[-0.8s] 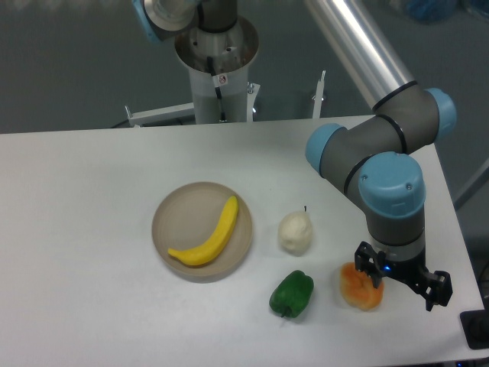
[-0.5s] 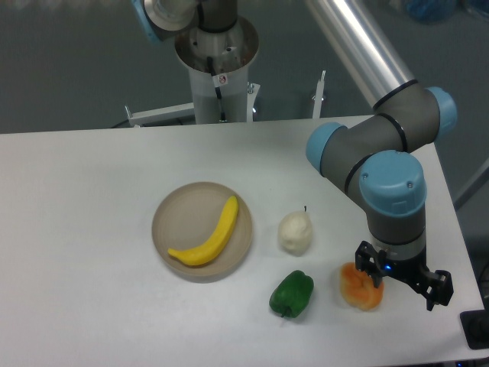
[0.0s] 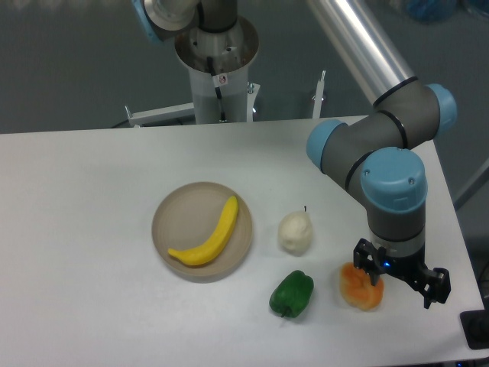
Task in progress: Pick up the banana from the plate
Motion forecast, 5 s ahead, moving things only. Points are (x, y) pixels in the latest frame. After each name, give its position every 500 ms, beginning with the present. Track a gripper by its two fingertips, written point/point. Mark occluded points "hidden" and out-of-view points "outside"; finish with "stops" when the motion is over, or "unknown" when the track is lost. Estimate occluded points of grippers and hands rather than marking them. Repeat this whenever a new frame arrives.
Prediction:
yellow banana: (212, 239) (212, 239) (212, 239) (212, 239) (212, 239) (212, 239) (212, 239) (212, 239) (221, 238) (233, 237) (244, 236)
gripper: (428, 304)/(378, 282) (414, 284)/(364, 266) (352, 243)/(305, 231) (292, 226)/(248, 212) (257, 230)/(217, 215) (244, 235)/(206, 221) (238, 237)/(202, 223) (235, 239)/(202, 225) (225, 237)/(213, 231) (228, 237)/(215, 232) (266, 235)/(253, 229)

